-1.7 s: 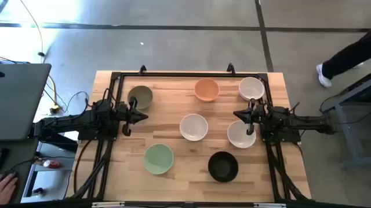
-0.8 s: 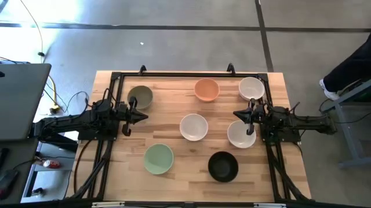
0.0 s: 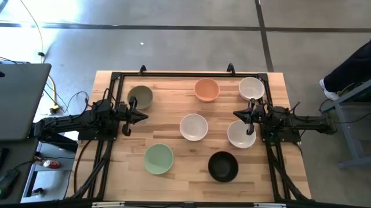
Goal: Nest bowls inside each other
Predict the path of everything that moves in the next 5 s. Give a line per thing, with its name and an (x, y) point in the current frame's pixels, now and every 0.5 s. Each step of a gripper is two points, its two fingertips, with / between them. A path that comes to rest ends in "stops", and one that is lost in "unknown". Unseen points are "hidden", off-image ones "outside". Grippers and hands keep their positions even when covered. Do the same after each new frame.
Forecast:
robot's left gripper: (149, 117)/(149, 117) (149, 117)/(149, 117) (148, 117)/(148, 117) (148, 117)/(148, 117) (148, 117)/(148, 117) (148, 117)/(148, 117) (148, 117)/(148, 117) (147, 110)/(147, 110) (149, 109)/(148, 110) (154, 108)/(154, 111) (148, 100)/(149, 102)

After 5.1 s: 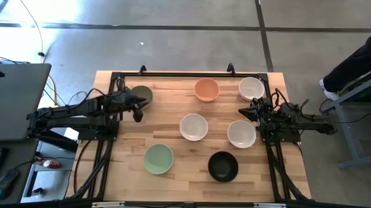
olive gray bowl: (140, 98) (140, 98) (140, 98) (140, 98) (140, 98) (141, 98) (143, 98) (151, 98) (160, 97) (174, 103) (189, 113)
robot's left gripper: (147, 100)/(148, 103) (144, 102)/(145, 105) (144, 104)/(146, 107) (144, 103)/(146, 105) (145, 106)/(147, 109) (148, 106)/(149, 108) (150, 108)/(150, 108) (154, 112)/(154, 112) (161, 107)/(161, 107) (175, 116)/(175, 116) (188, 128)/(188, 128)

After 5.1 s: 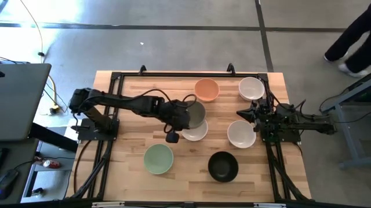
olive gray bowl: (191, 114) (192, 116) (193, 119) (194, 122) (195, 121) (196, 121) (196, 122) stops
robot's left gripper: (190, 128)/(190, 128) (190, 130)/(190, 130) (191, 138)/(191, 138) (193, 136)/(193, 136) (194, 135)/(194, 135) (195, 135)/(195, 135) (195, 135)/(195, 135) (194, 137)/(194, 137) (193, 137)/(193, 137) (193, 138)/(193, 138) (194, 134)/(193, 138)

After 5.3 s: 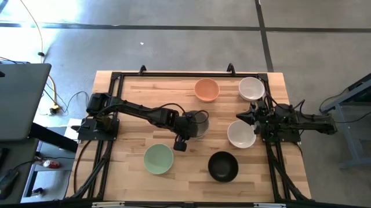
robot's left gripper: (193, 136)/(193, 137) (193, 138)/(193, 139) (197, 134)/(196, 139) (200, 124)/(199, 130) (198, 104)/(198, 110) (195, 93)/(196, 98) (191, 78)/(193, 81) (196, 91)/(198, 93) (193, 81)/(196, 83) (191, 81)/(194, 83) (195, 89)/(198, 91)

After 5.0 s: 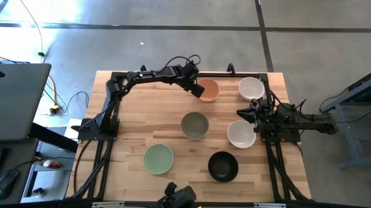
orange bowl: (207, 90) (207, 90) (207, 90) (208, 90) (208, 92) (208, 98) (206, 100) (199, 94) (194, 95) (191, 106) (192, 112)
robot's left gripper: (195, 89)/(198, 91) (193, 85)/(196, 87) (194, 87)/(197, 89) (194, 88)/(197, 90) (195, 94)/(198, 96) (199, 95)/(199, 95) (199, 94)/(199, 94) (193, 84)/(193, 84) (184, 88)/(184, 88) (186, 98)/(186, 98) (186, 103)/(186, 103)

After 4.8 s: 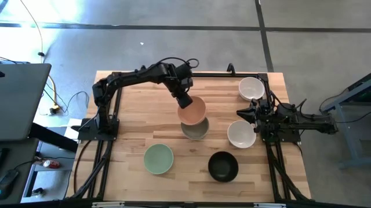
orange bowl: (192, 111) (192, 114) (193, 117) (193, 118) (195, 118) (196, 121) stops
robot's left gripper: (186, 101)/(186, 101) (186, 105)/(186, 105) (186, 107)/(186, 107) (187, 107)/(187, 107) (189, 106)/(189, 106) (191, 110)/(191, 110) stops

